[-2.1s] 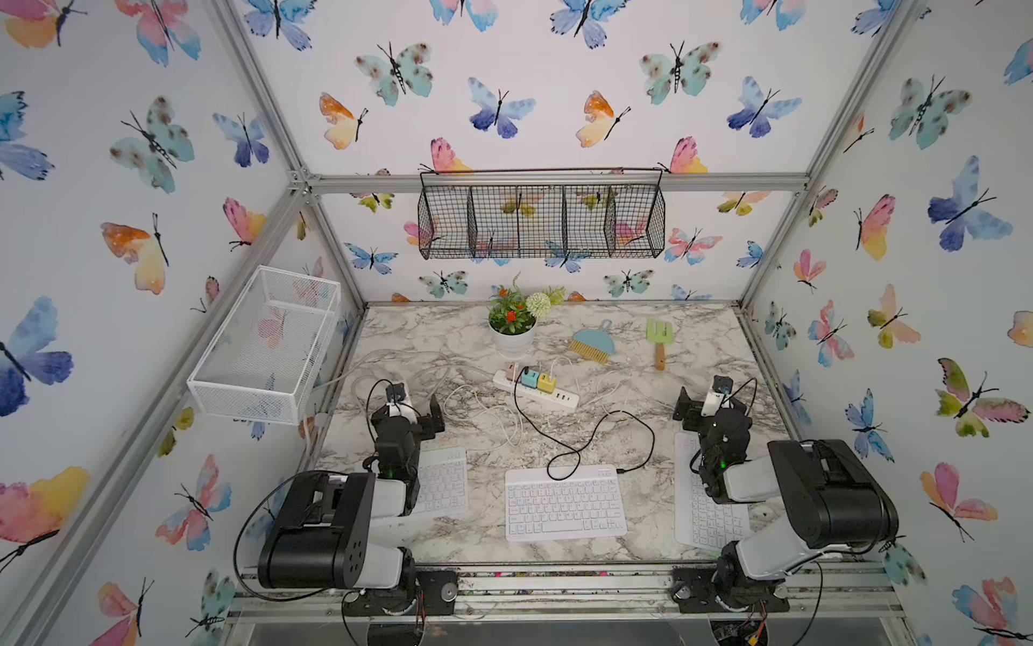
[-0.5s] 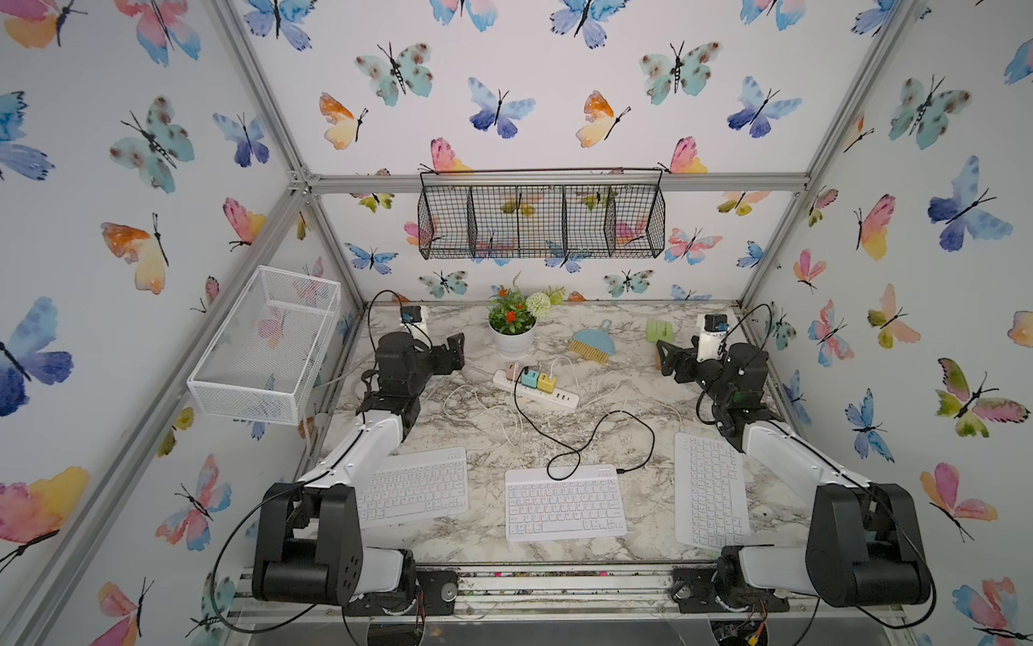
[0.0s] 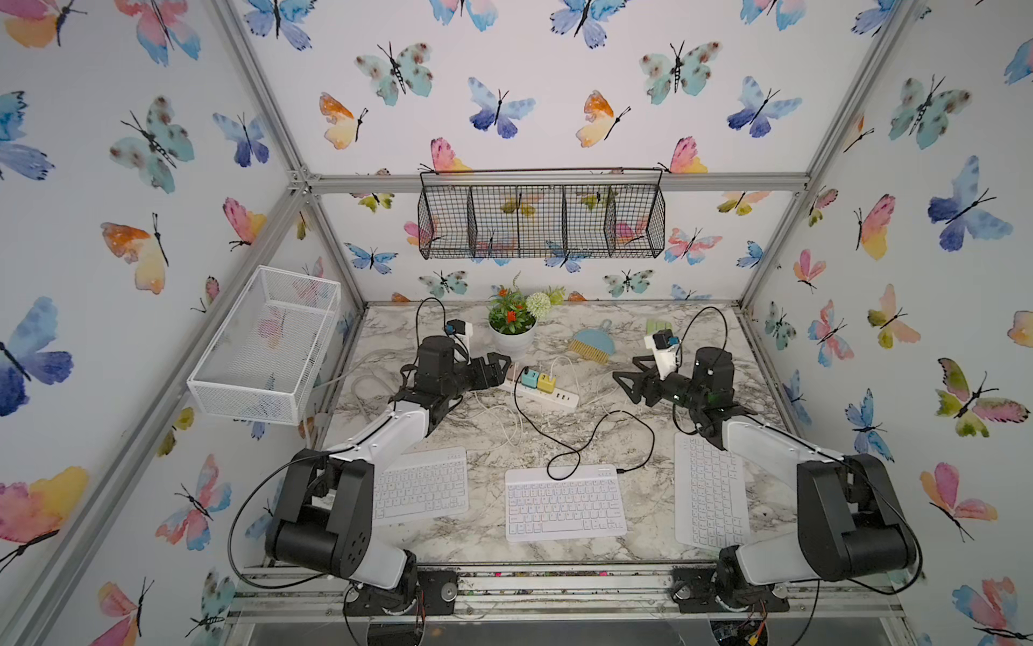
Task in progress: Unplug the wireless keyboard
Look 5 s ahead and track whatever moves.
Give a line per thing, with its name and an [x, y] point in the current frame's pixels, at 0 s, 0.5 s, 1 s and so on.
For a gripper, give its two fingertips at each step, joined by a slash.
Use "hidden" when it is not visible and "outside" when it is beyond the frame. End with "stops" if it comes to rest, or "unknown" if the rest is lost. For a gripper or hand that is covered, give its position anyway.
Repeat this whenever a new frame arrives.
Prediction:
robot's left gripper: [481, 363]/[510, 359] [498, 380]/[526, 372] [512, 383]/[539, 375] [511, 383]/[535, 374] [513, 387]/[535, 378] [513, 386]/[534, 377] [514, 386]/[534, 377] [516, 388]/[537, 379] [513, 399]/[534, 390] stops
robot's right gripper: [614, 374]/[632, 361] [567, 391]/[579, 367] [555, 391]/[564, 367] [547, 393]/[554, 371] [546, 394]/[552, 377] stops

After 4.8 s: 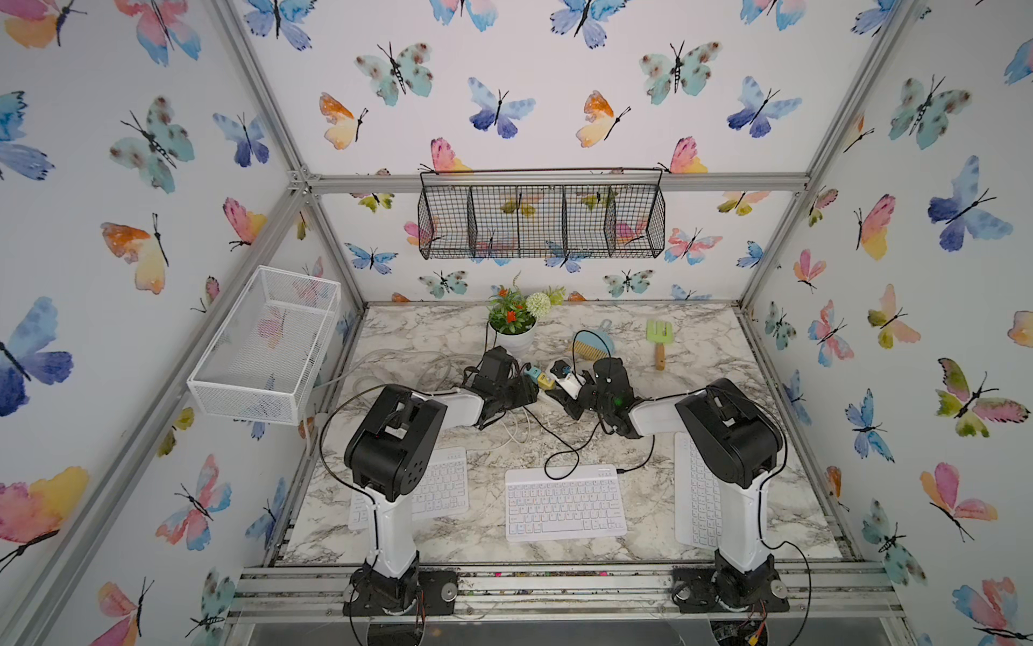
white power strip: [537, 389] [540, 391] [542, 392] [541, 394] [542, 394] [538, 395] [531, 397] [523, 398] stops
yellow charger: [546, 381] [548, 383] [550, 384] [549, 386] [550, 385] [545, 386] [538, 389] [528, 389] stops
teal charger: [533, 373] [535, 374] [537, 375] [537, 376] [537, 375] [533, 377] [527, 379] [516, 381] [511, 384] [510, 384] hidden
robot's left gripper: [515, 397]/[536, 390] [516, 398]/[537, 391] [517, 398]/[538, 392] [517, 398]/[538, 393] [516, 402]/[537, 396] [516, 402]/[537, 396] [507, 404]/[530, 397] [495, 410]/[522, 400] [488, 409]/[514, 392] [489, 397]/[510, 380] [492, 395]/[512, 381]
robot's right gripper: [544, 390]/[549, 382] [547, 389]/[552, 383] [546, 391]/[552, 385] [546, 393]/[551, 385] [544, 392]/[550, 387] [544, 393]/[550, 388] [535, 398]/[541, 390] [526, 399]/[531, 391] [522, 400]/[527, 391] stops

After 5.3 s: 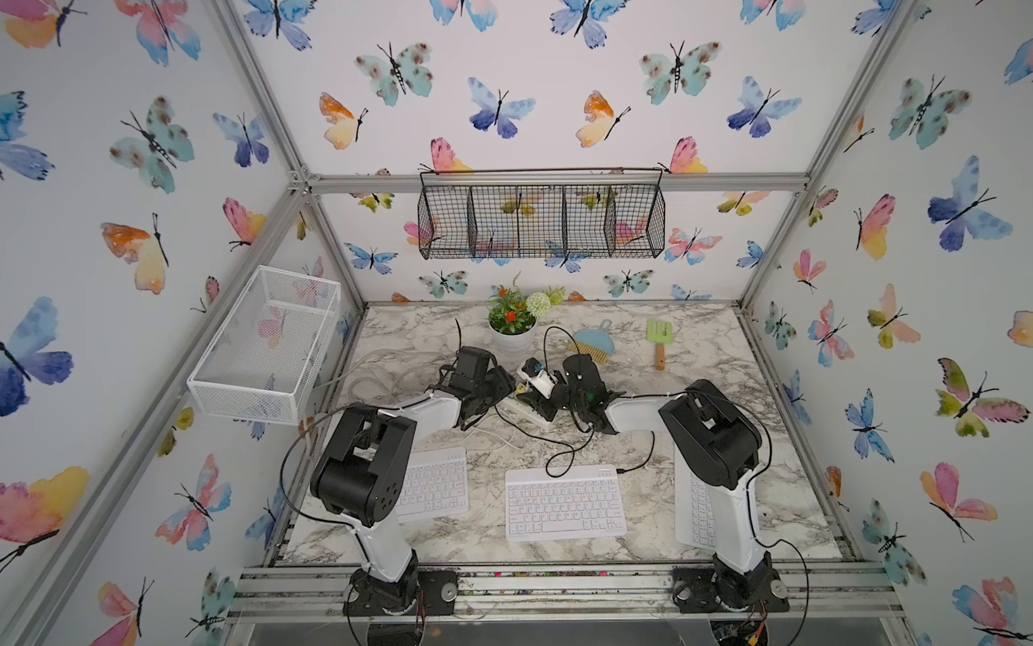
yellow charger: [521, 389] [518, 391] [522, 390] [522, 393] [525, 388] [535, 374] [554, 373] [573, 375] [580, 379] [582, 386] [583, 388]
thin white cable: [508, 423] [508, 423] [508, 423] [508, 423] [510, 422] [513, 418] [519, 416] [527, 415] [533, 416] stops
robot's left gripper: [493, 394]/[512, 380] [493, 395]/[511, 381] [494, 397]/[512, 384] [495, 398]/[513, 385] [497, 399]/[515, 386] [497, 397]/[515, 384] [499, 392]/[521, 377] [490, 374]/[520, 366] [536, 362]/[554, 373] [569, 385]/[575, 404] [583, 386]/[586, 404]
robot's right gripper: [515, 395]/[521, 385] [514, 396]/[518, 387] [517, 394]/[522, 387] [515, 402]/[520, 393] [522, 396]/[527, 389] [526, 378]/[531, 372] [560, 368]/[566, 363] [571, 370]/[577, 366] [582, 377]/[586, 372] [580, 382]/[582, 377] [582, 387]/[583, 382]

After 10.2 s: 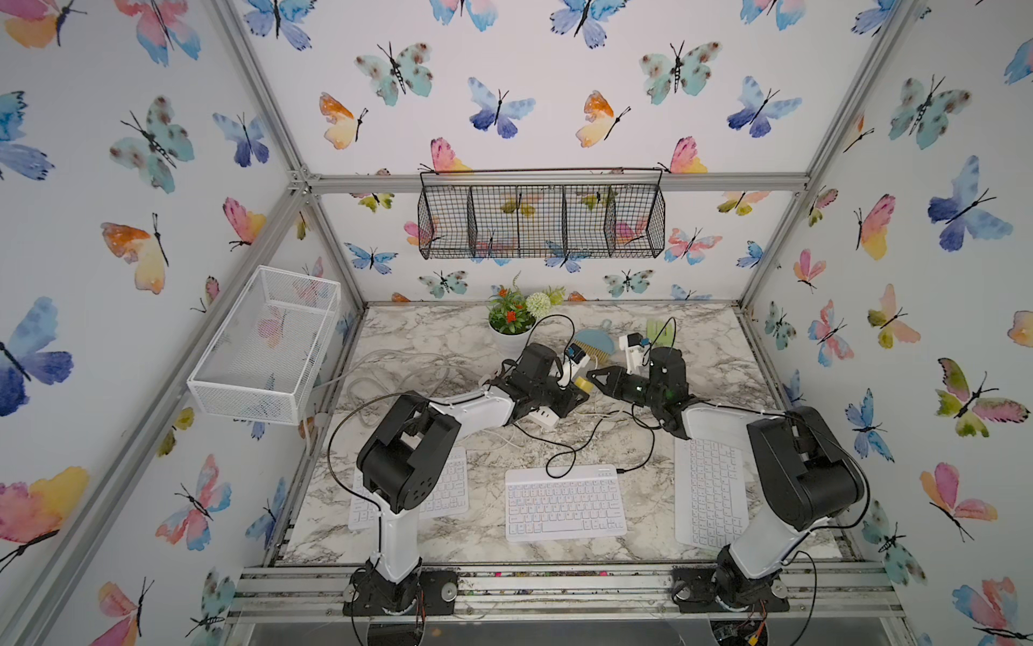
thin white cable: [536, 412] [537, 409] [548, 395] [562, 392] [568, 399] stops
robot's left gripper: [578, 389]/[586, 395] [582, 389]/[589, 395] [570, 422]/[577, 428] [581, 385]/[589, 388] [578, 388]/[586, 388] [571, 382]/[593, 383] [558, 374]/[585, 378] [582, 366]/[606, 378] [609, 403]/[632, 419] [622, 429]/[641, 448] [623, 426]/[642, 446]
robot's right gripper: [591, 371]/[593, 372] [595, 367]/[596, 368] [620, 338]/[621, 339] [648, 333]/[650, 334] [662, 372]/[664, 372] [667, 386]/[669, 387] [667, 386]/[676, 389] [669, 392]/[683, 395] [673, 412]/[687, 415] [675, 418]/[687, 421] [683, 419]/[684, 419]

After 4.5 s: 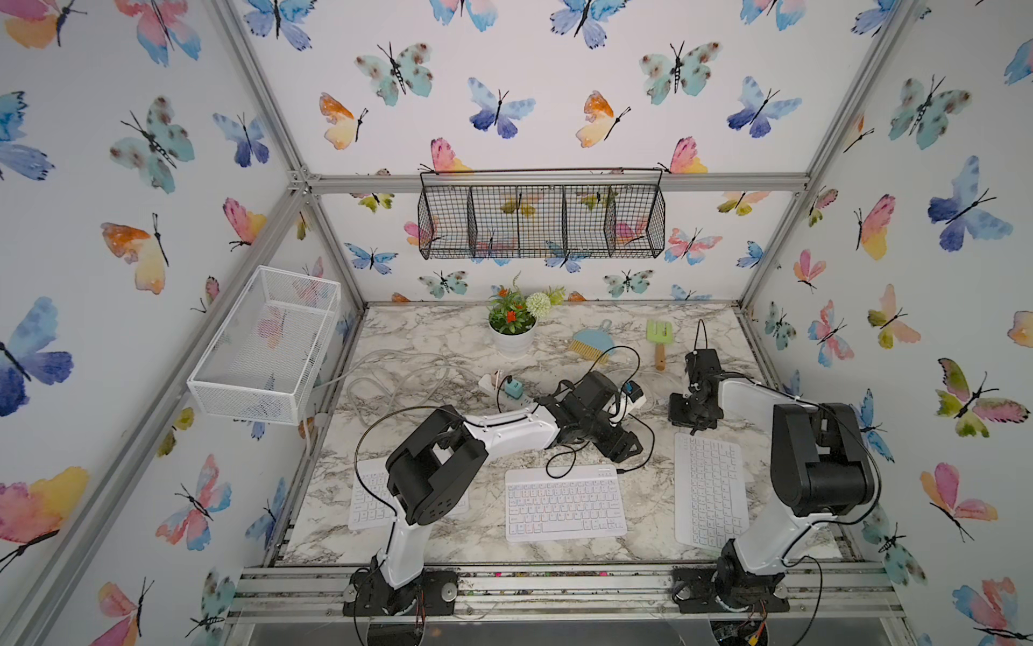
white keyboard: [712, 491] [712, 491] [702, 475] [699, 467] stops
robot's left gripper: [622, 429]/[641, 448] [623, 426]/[642, 446] [627, 426]/[643, 448] [653, 434]/[657, 462] [678, 457]/[676, 483] [688, 466]/[688, 494] stops
robot's right gripper: [675, 418]/[687, 421] [683, 419]/[684, 419] [676, 403]/[677, 403] [665, 395]/[673, 397] [668, 400]/[677, 401] [667, 402]/[676, 404] [667, 402]/[676, 404] [670, 403]/[673, 403] [671, 402]/[674, 402] [664, 394]/[666, 395] [677, 395]/[680, 396]

